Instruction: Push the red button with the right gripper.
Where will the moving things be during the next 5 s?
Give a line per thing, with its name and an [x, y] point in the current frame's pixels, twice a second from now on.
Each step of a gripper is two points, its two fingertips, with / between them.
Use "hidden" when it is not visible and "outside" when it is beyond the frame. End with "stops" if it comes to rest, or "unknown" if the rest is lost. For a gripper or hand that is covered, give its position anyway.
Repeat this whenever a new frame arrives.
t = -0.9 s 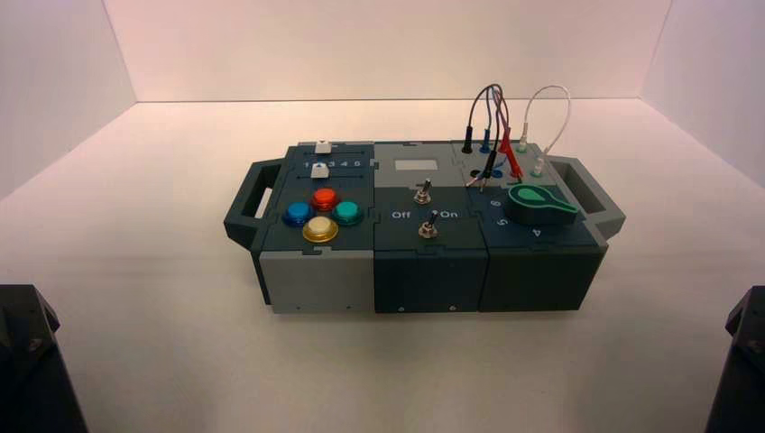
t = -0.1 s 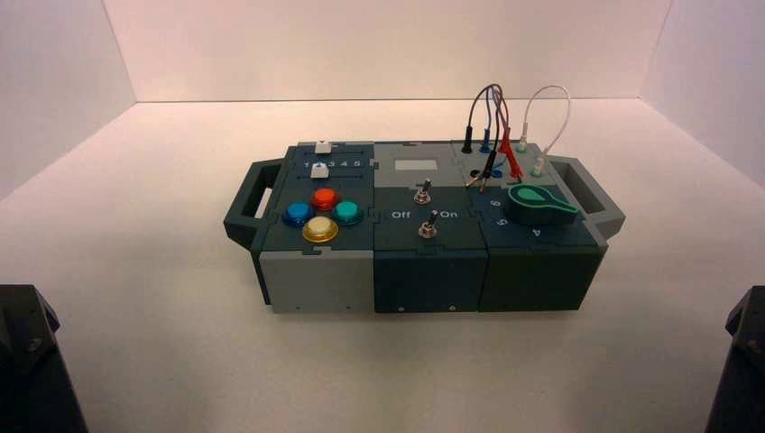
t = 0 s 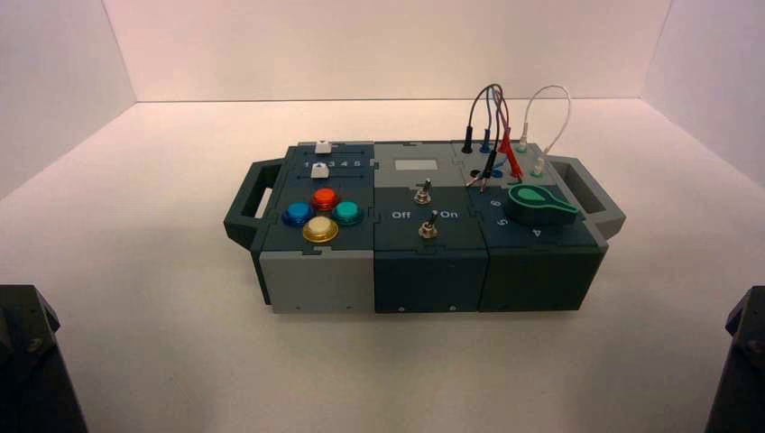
robot's left gripper: outside outside outside outside [156, 21]/[156, 21] [151, 32]/[151, 32] [152, 36]/[152, 36] [150, 39]/[150, 39] [161, 34]/[161, 34] [173, 52]/[173, 52] [171, 47]/[171, 47]
robot's right gripper: outside outside outside [469, 33]/[470, 33] [413, 87]/[413, 86] [340, 152]/[340, 152] [328, 189]/[328, 189] [331, 191]/[331, 191] [332, 149]/[333, 149] [341, 152]/[341, 151] [329, 183]/[330, 183]

